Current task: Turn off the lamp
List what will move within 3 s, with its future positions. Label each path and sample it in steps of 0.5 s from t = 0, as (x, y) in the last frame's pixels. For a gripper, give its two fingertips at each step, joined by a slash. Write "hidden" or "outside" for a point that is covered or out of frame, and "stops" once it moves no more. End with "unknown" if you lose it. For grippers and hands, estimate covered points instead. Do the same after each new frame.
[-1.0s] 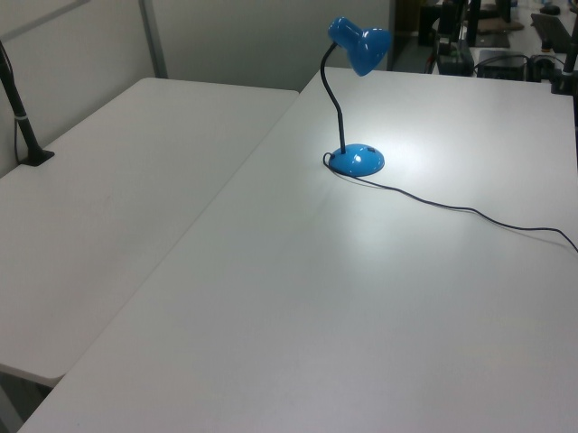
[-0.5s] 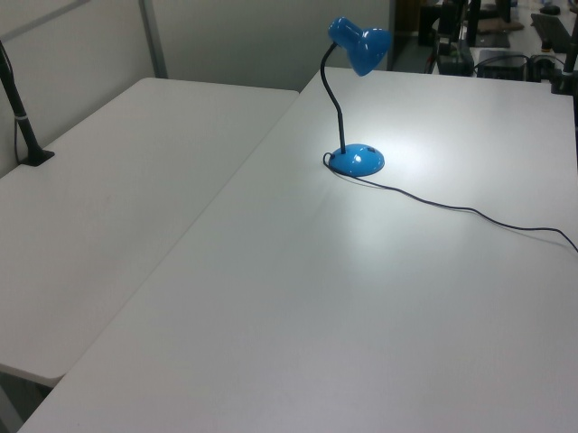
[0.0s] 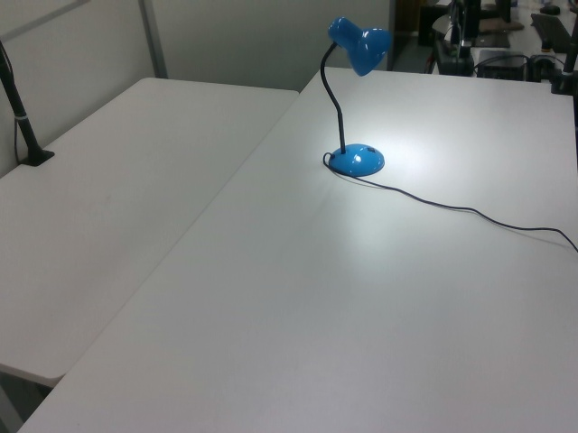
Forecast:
gripper: (455, 43)/(461, 56) (427, 103)/(429, 111) (392, 140)/(392, 140) (376, 147)/(376, 147) (375, 151)/(375, 151) (412, 137)/(412, 140) (466, 64)/(470, 73)

